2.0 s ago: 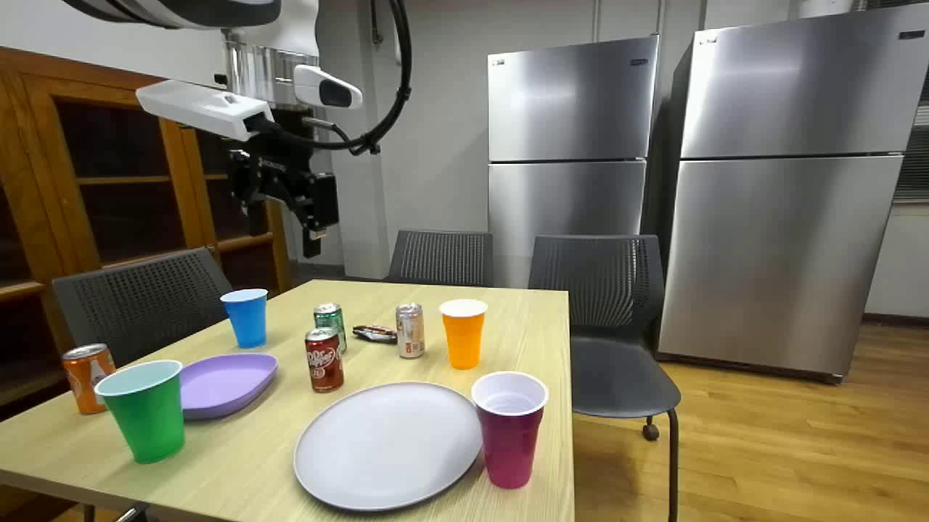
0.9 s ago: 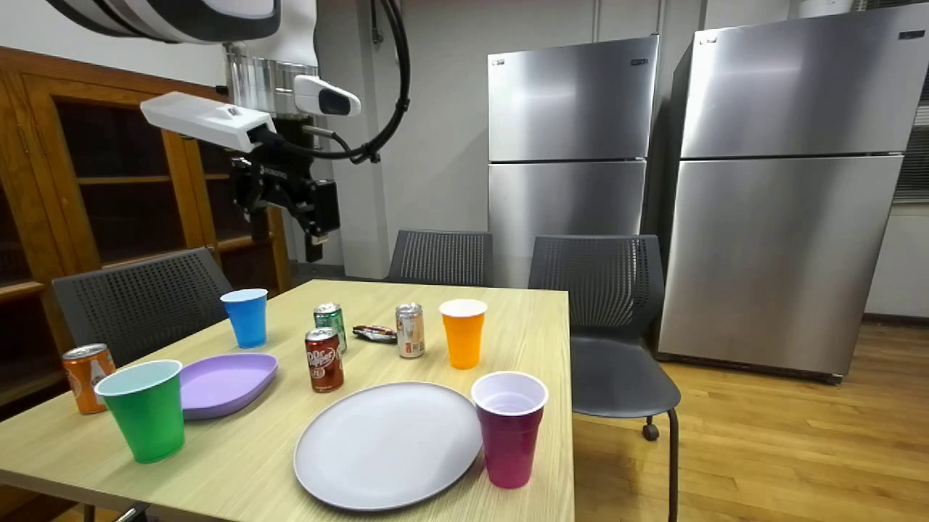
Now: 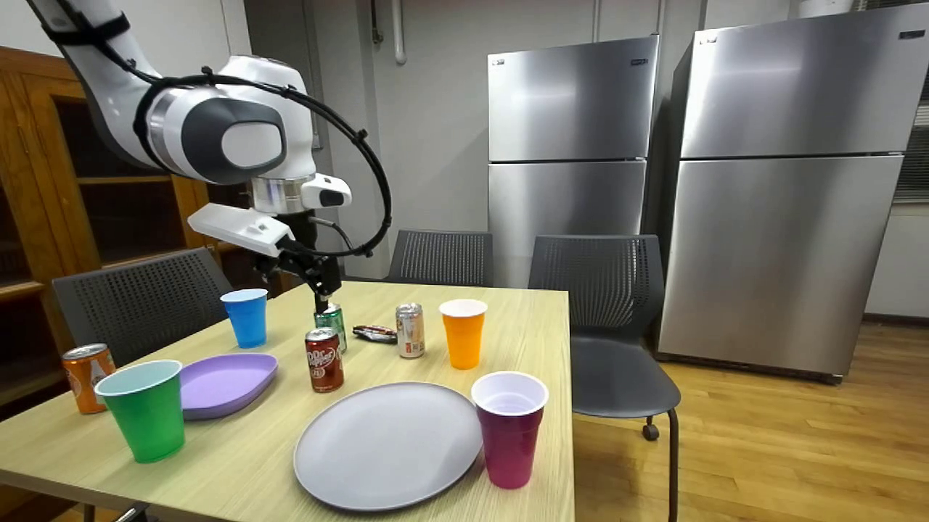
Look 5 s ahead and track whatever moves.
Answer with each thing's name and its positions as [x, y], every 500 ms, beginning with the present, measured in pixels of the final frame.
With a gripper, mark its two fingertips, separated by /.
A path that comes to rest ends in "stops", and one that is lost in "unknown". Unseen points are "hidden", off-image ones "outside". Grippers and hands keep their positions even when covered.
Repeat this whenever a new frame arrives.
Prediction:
dark red Dr Pepper can: [324, 360] [324, 360] [324, 360] [324, 360] [324, 360] [318, 354] [309, 346] [299, 337] [273, 331] [241, 326] [228, 336]
gripper: [322, 309]/[278, 296] [340, 323]/[297, 314] [351, 324]/[308, 318] [348, 331]/[303, 326] [344, 341]/[299, 337] [344, 341]/[304, 339] [340, 343]/[310, 342] [320, 326]/[289, 325] [280, 295]/[248, 293] [256, 302]/[222, 299] [245, 318]/[210, 315]

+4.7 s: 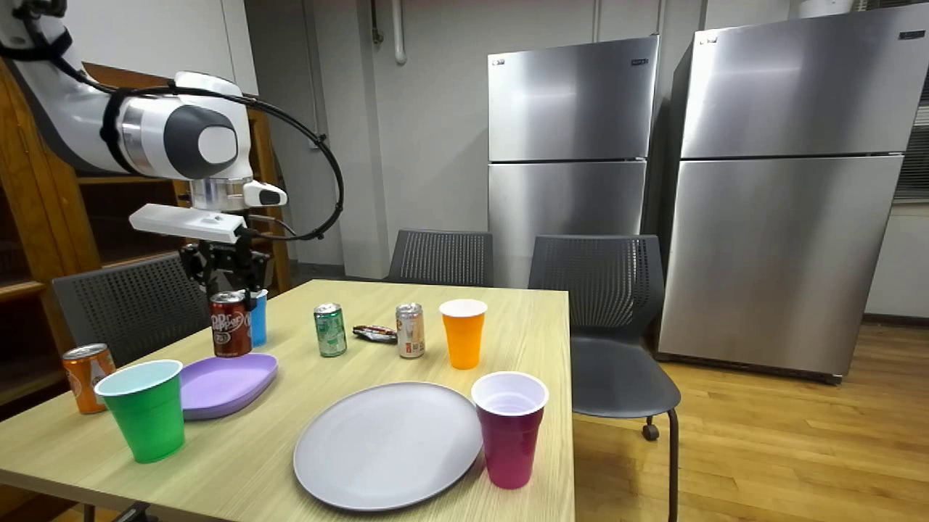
dark red Dr Pepper can: [231, 325] [227, 341] [224, 358] [224, 362] [227, 369] stops
gripper: [251, 307]/[217, 304] [244, 324]/[209, 321] [245, 339]/[210, 336] [244, 343]/[209, 341] [247, 346]/[210, 345] [255, 340]/[202, 338] [254, 330]/[201, 327] [254, 332]/[201, 330] [254, 332]/[201, 330] [257, 319]/[203, 322] [208, 297]/[150, 303]

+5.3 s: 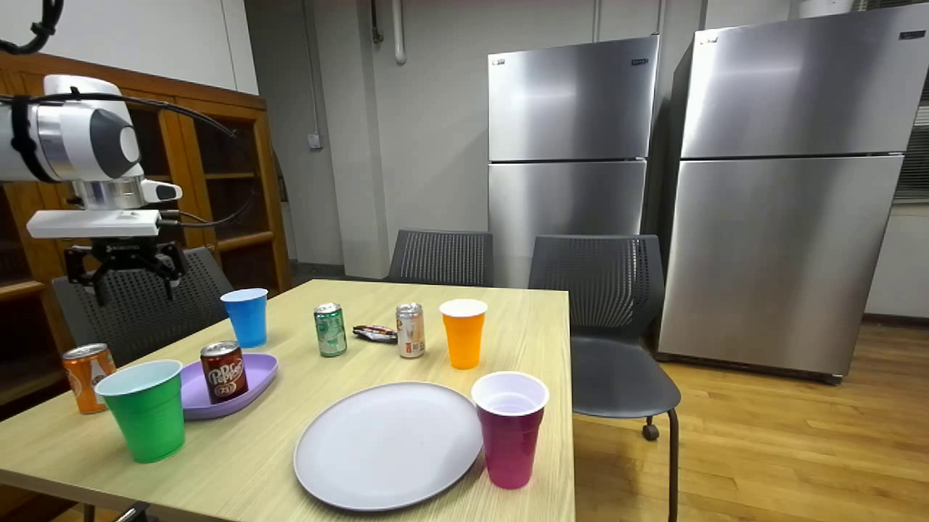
orange soda can: [93, 378] [93, 378] [93, 378] [93, 378] [97, 376] [103, 373] [114, 366] [160, 344] [169, 343] [177, 347] [181, 360]
gripper: [172, 297]/[110, 303] [134, 315]/[66, 326] [130, 327]/[62, 342] [127, 340]/[59, 357] [126, 347]/[60, 365] [116, 352]/[71, 364] [130, 340]/[87, 351] [176, 320]/[138, 330] [190, 316]/[152, 326] [192, 325]/[153, 335] [200, 339]/[160, 348]

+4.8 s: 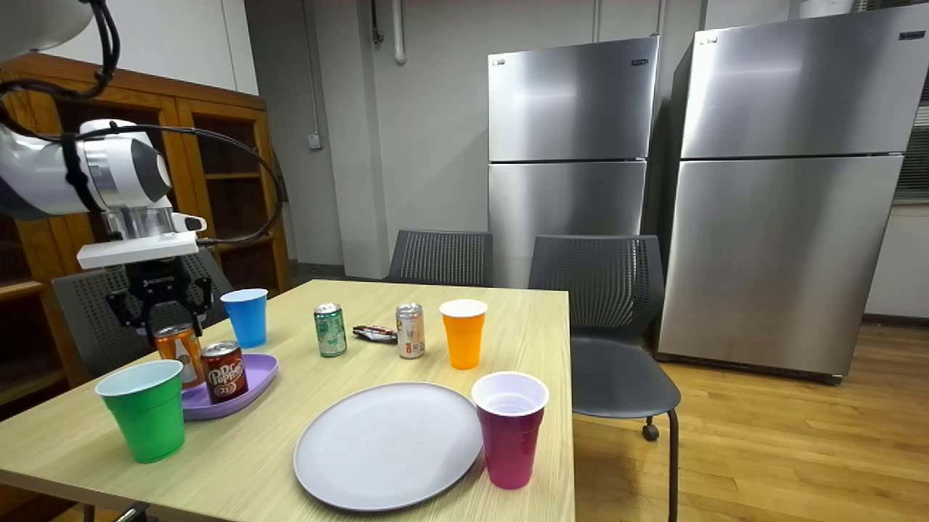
gripper: [199, 334]/[159, 344] [197, 343]/[157, 352] [205, 336]/[145, 349] [216, 323]/[159, 334] [243, 309]/[190, 319] [243, 309]/[190, 319] [246, 311]/[196, 320] [249, 301]/[206, 306] [254, 296]/[219, 295] [257, 300]/[230, 295] [258, 304]/[235, 299]

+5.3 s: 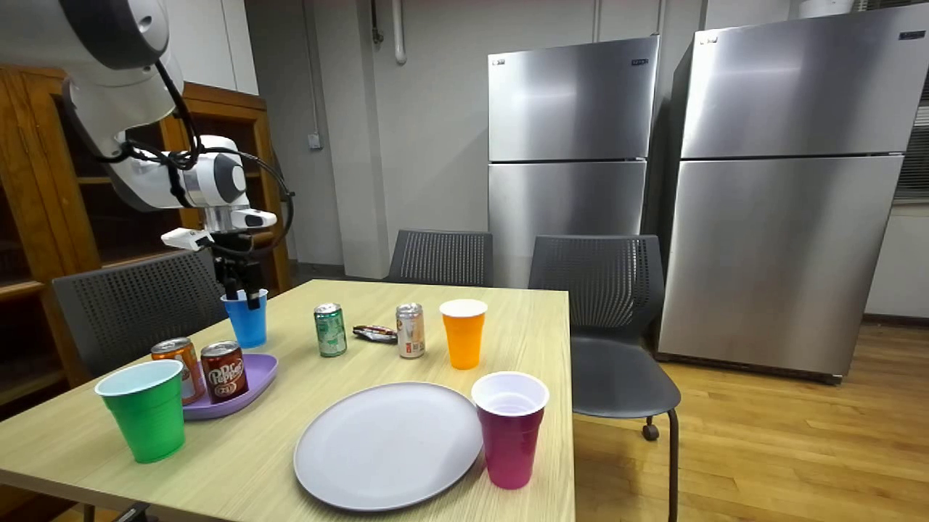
blue plastic cup: [247, 318] [246, 317] [239, 316] [237, 301] [239, 277] [247, 267] [257, 273] [270, 284] [299, 314] [322, 340] [342, 361]
gripper: [256, 308]/[234, 303] [249, 312]/[239, 309] [242, 308]/[241, 308] [240, 295]/[239, 295] [241, 267]/[239, 267] [250, 252]/[249, 252] [256, 252]/[255, 252] [273, 271]/[272, 271] [300, 301]/[299, 300] [321, 326]/[320, 325] [340, 348]/[339, 347]

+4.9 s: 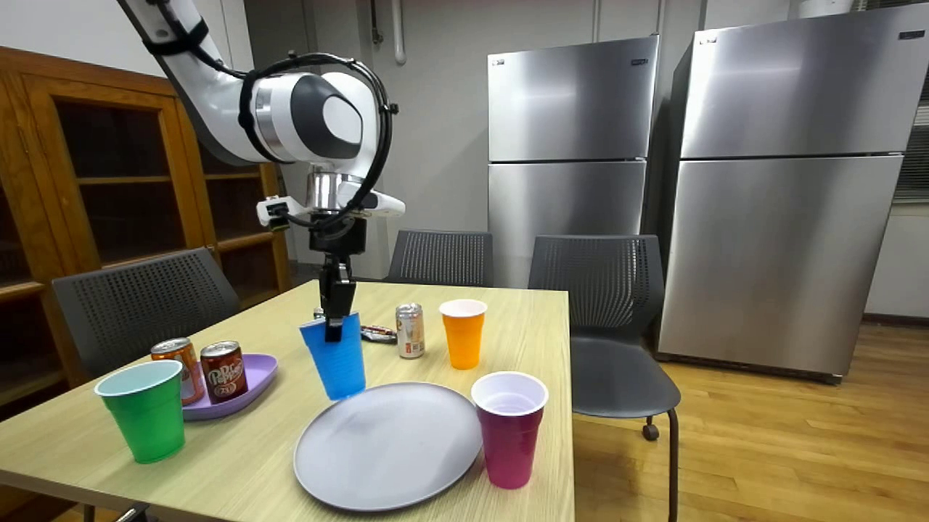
blue plastic cup: [337, 357] [356, 371] [359, 374] stops
gripper: [334, 341]/[333, 341] [356, 361]/[355, 360] [359, 366]/[358, 365] [361, 372]/[355, 361] [373, 354]/[357, 335] [383, 328]/[362, 314] [383, 332]/[361, 317] [390, 330]/[369, 315] [414, 317]/[396, 303] [426, 314]/[410, 299] [426, 308]/[412, 294]

